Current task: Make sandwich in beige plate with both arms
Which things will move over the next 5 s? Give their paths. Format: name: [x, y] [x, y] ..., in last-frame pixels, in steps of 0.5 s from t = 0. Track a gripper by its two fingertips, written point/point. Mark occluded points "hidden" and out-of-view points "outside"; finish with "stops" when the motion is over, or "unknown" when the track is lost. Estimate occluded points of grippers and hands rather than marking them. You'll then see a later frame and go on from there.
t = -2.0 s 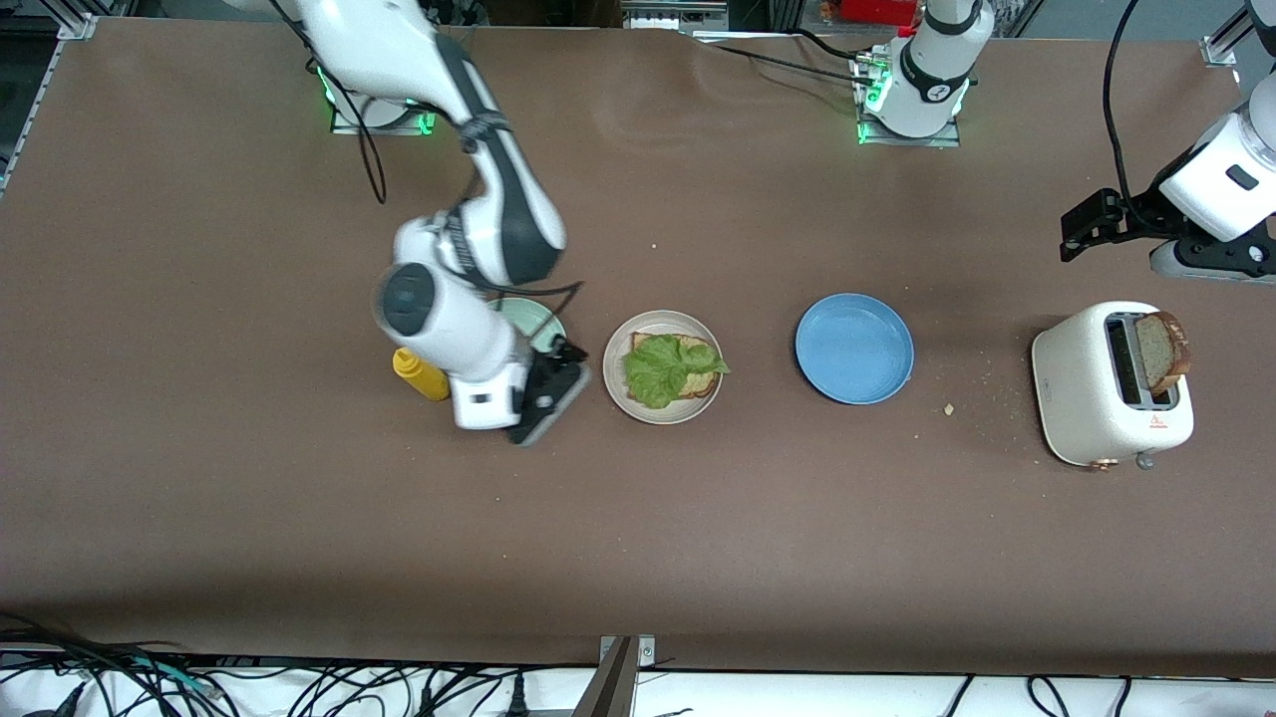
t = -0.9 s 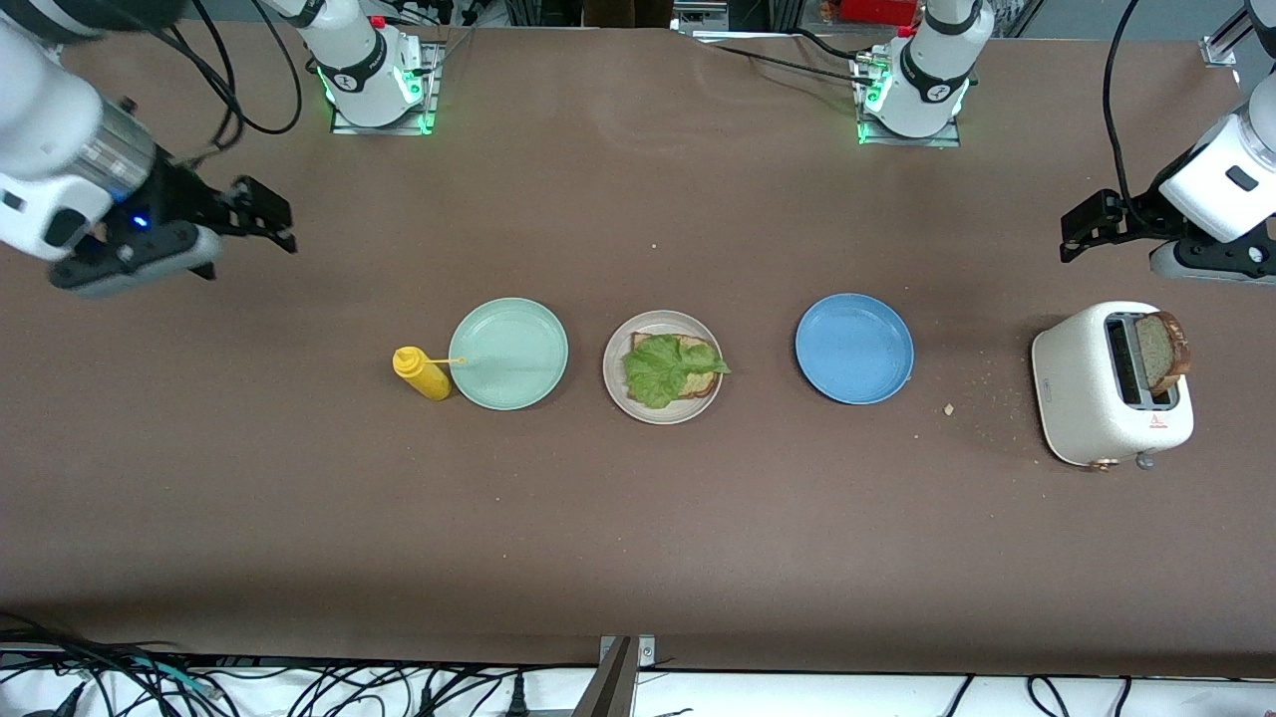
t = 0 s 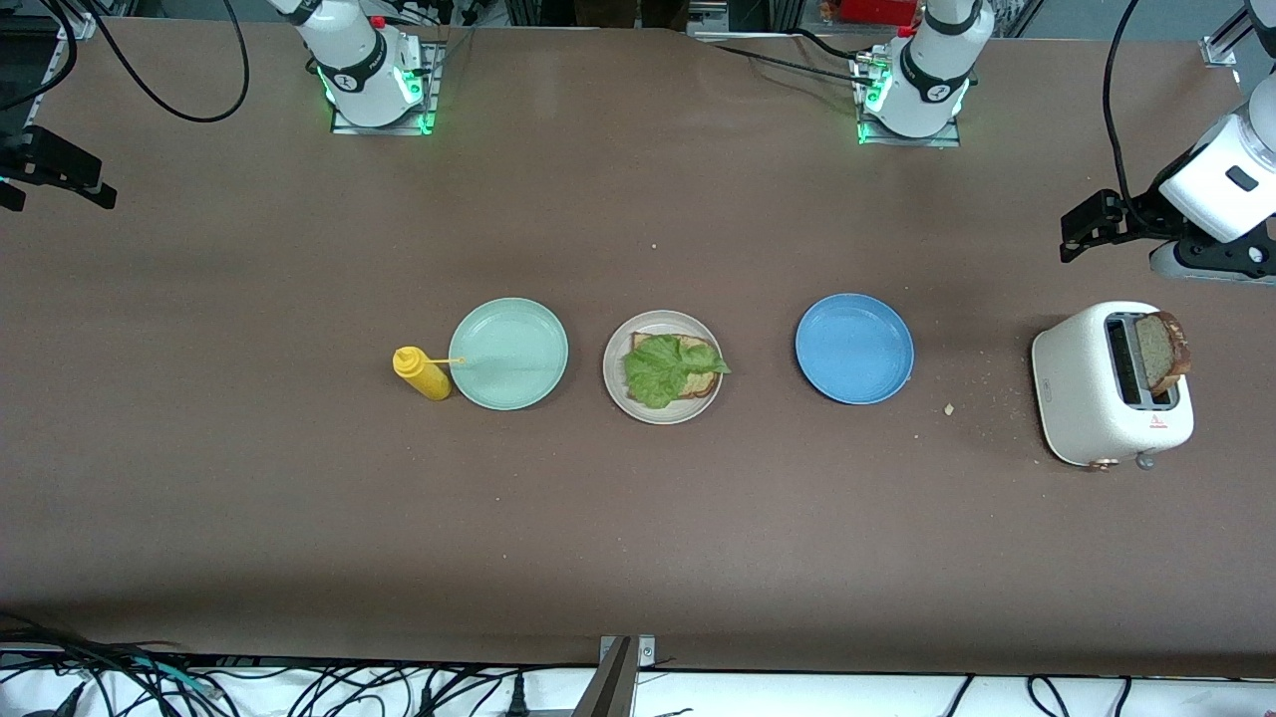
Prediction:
robot's right gripper: [24, 202]/[109, 201] [8, 202]/[98, 207] outside/[81, 208] outside/[63, 206] outside/[58, 204] outside/[57, 203] outside/[57, 199] outside/[56, 197] outside/[62, 187] stops

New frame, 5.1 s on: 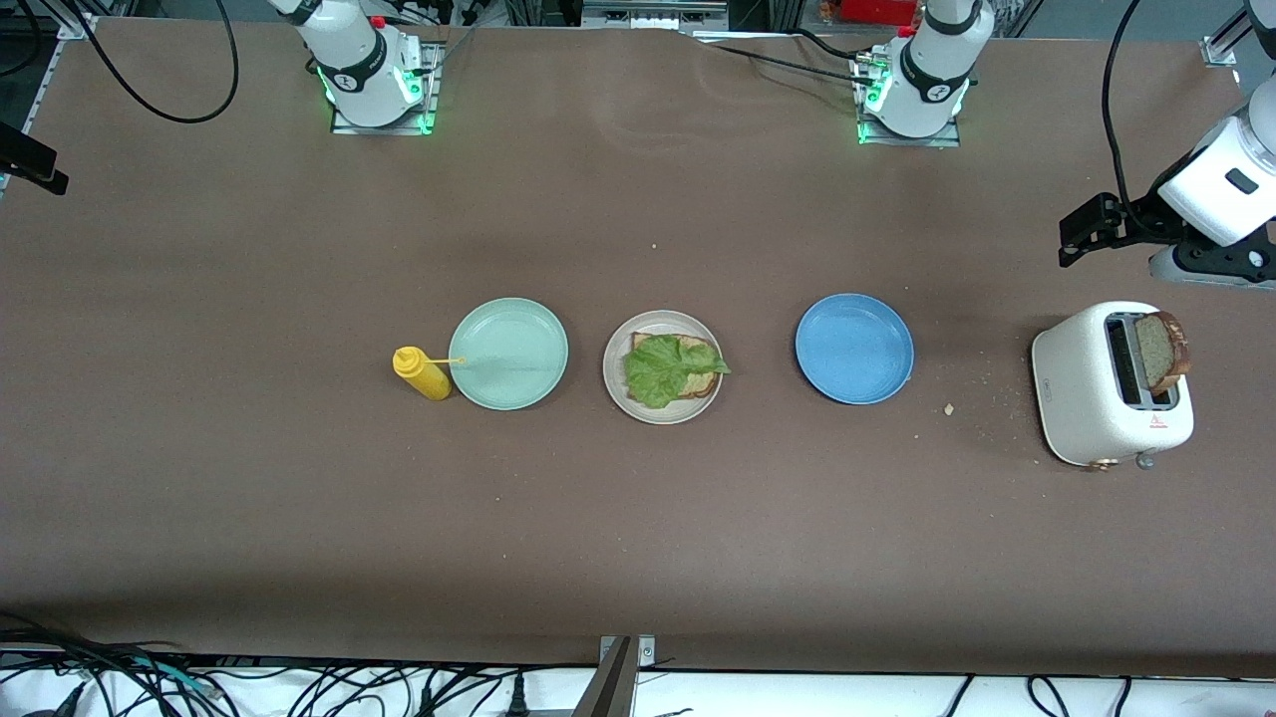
robot's left gripper: [1065, 258]/[1147, 267] [1064, 259]/[1147, 267] [1064, 259]/[1147, 268] [1064, 259]/[1147, 268] [1064, 260]/[1147, 268] [1064, 260]/[1146, 268] [1136, 309]/[1211, 304] [1186, 354]/[1259, 352] [1139, 354]/[1198, 354] [1172, 344]/[1182, 344] [1199, 326]/[1206, 327]

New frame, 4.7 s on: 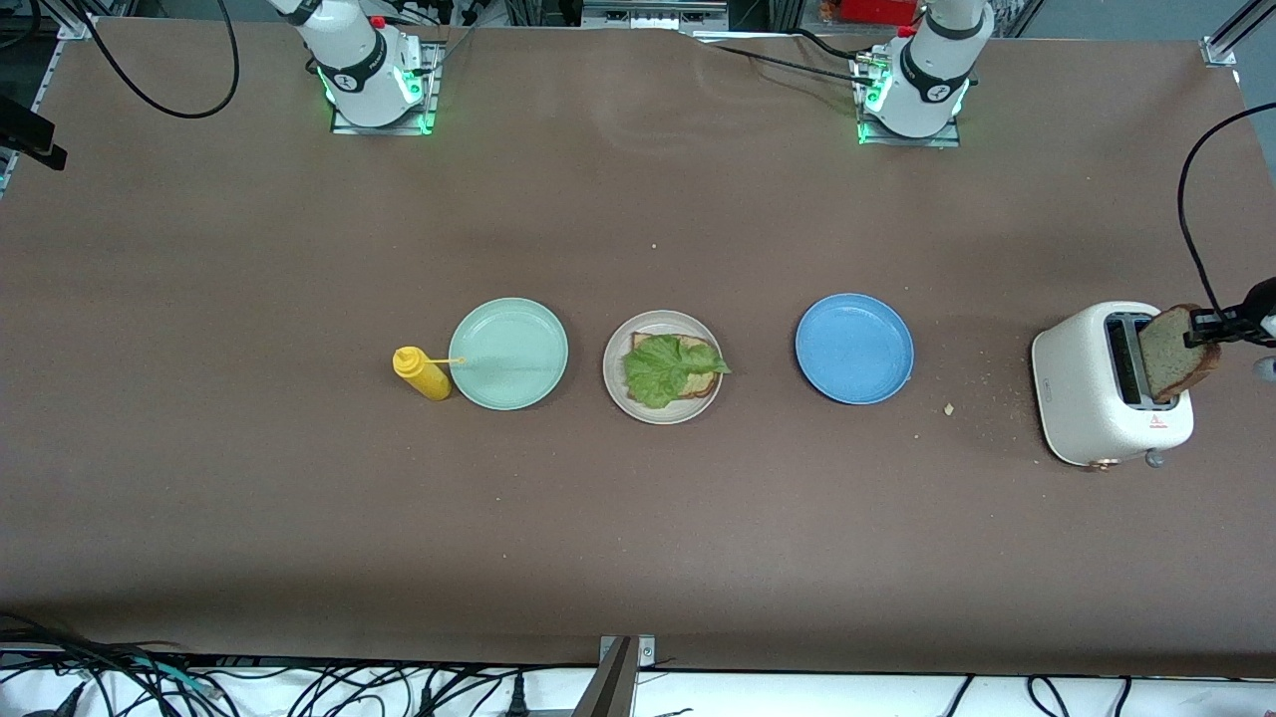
toasted bread slice: [1174, 353] [1135, 344] [922, 328] [773, 340] [695, 356] [677, 363] [680, 367] [686, 371] [692, 375] stops
robot's left gripper: [1187, 340]/[1195, 340] [1153, 325]/[1159, 327] [942, 311]/[946, 312] [773, 332]/[776, 332] [714, 351]/[715, 352] [698, 354]/[700, 355] [700, 357]/[711, 366] [712, 362]/[730, 377] [707, 362]/[733, 380] [702, 358]/[737, 375] [693, 350]/[735, 367]

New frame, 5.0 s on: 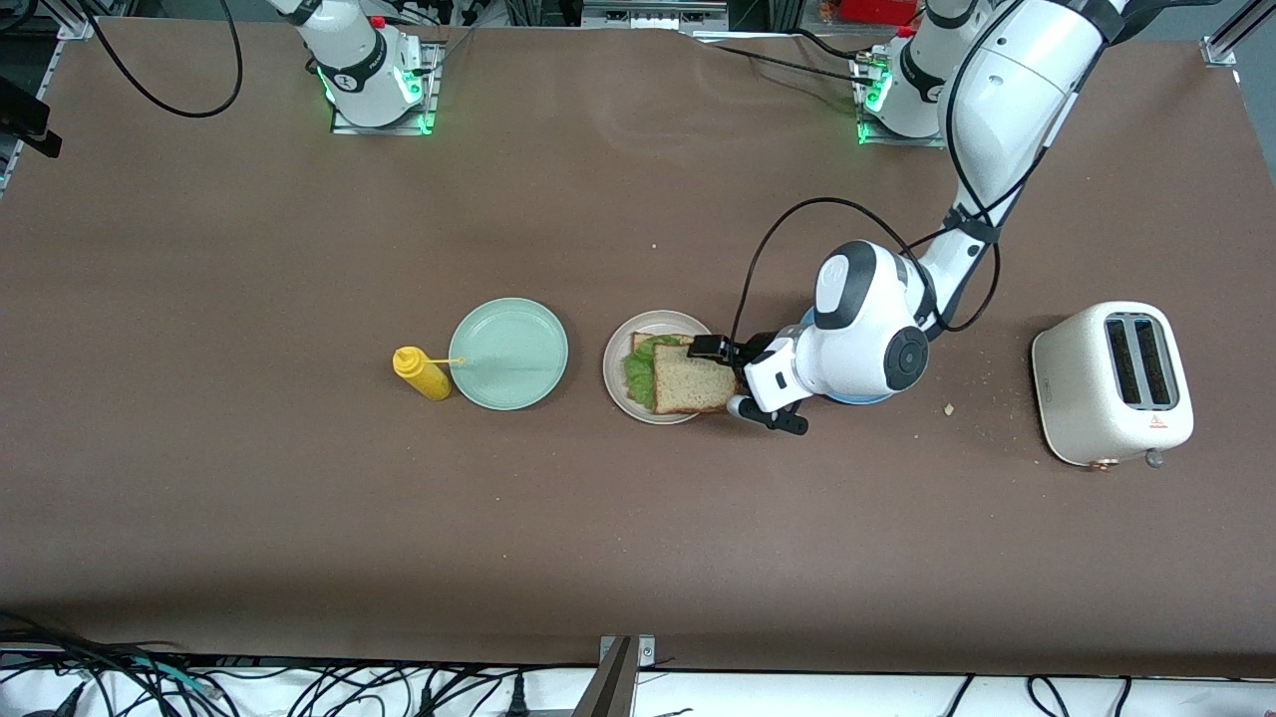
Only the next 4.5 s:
robot's left gripper: [692, 350]/[735, 367] [704, 355]/[752, 369] [760, 377]/[813, 389] [910, 374]/[976, 383] [995, 312]/[1075, 317] [1015, 276]/[1097, 278] [1005, 275]/[1084, 277] [1006, 288]/[1084, 288] [1027, 284]/[1107, 282] [1018, 296]/[1097, 296]

